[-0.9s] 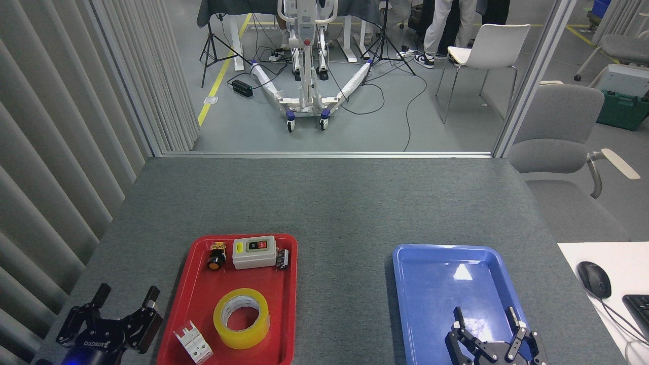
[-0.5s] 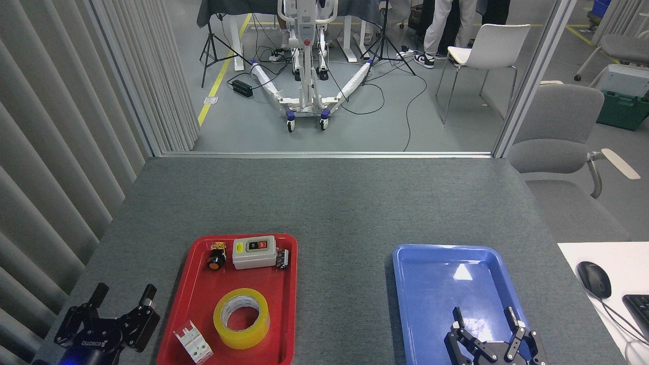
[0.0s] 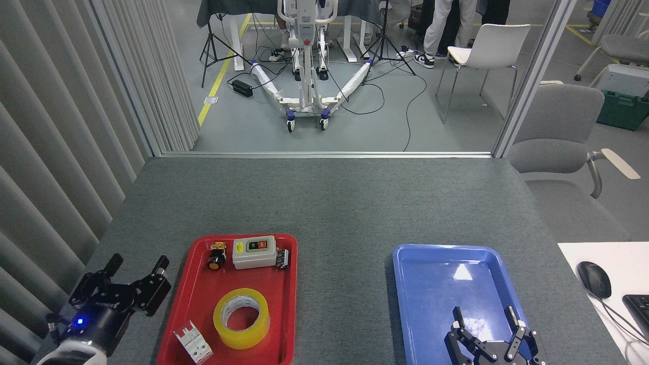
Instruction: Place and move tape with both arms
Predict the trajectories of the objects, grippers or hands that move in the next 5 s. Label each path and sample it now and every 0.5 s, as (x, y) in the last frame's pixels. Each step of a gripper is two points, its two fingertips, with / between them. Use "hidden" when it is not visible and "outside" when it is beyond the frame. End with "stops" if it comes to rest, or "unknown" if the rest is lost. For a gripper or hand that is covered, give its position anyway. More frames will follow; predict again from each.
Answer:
yellow tape roll: (241, 318) (241, 318) (241, 318) (241, 318) (241, 318) (241, 318) (252, 305) (313, 276) (358, 281) (371, 304) (379, 318)
robot's left gripper: (126, 253)/(168, 255) (188, 246)/(221, 260) (195, 277)/(226, 294) (212, 285)/(243, 299) (205, 288)/(236, 301) (212, 301)/(231, 308) (234, 306)/(234, 306) (316, 251)/(316, 251) (356, 271)/(356, 271) (361, 291)/(361, 291) (375, 307)/(375, 307)
robot's right gripper: (505, 306)/(457, 307) (506, 306)/(458, 308) (506, 307)/(458, 308) (505, 307)/(457, 308) (505, 308)/(458, 309) (505, 308)/(458, 309) (506, 308)/(458, 309) (505, 308)/(458, 309) (456, 308)/(417, 330) (426, 314)/(397, 354) (390, 316)/(373, 343)

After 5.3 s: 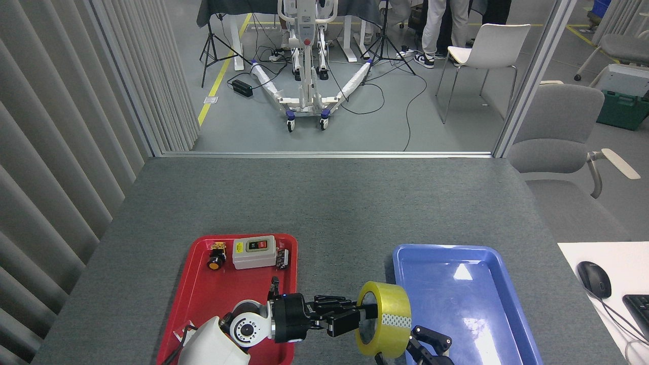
yellow tape roll: (383, 319) (409, 318) (452, 306) (499, 300) (526, 295) (511, 303) (495, 310) stops
robot's left gripper: (374, 308)/(379, 312) (345, 279)/(357, 295) (231, 237)/(240, 241) (113, 279)/(113, 274) (105, 293)/(105, 286) (106, 301)/(106, 293) (109, 303)/(110, 294) (108, 302)/(110, 293) (86, 289)/(92, 280) (108, 293)/(149, 288) (126, 287)/(173, 289)
robot's right gripper: (376, 333)/(376, 333) (385, 333)/(385, 333) (440, 311)/(440, 311) (486, 301)/(486, 301) (509, 298)/(501, 299) (515, 302)/(479, 304) (514, 298)/(477, 300) (530, 277)/(487, 278) (560, 284)/(510, 281) (560, 291)/(511, 287) (547, 301)/(498, 297)

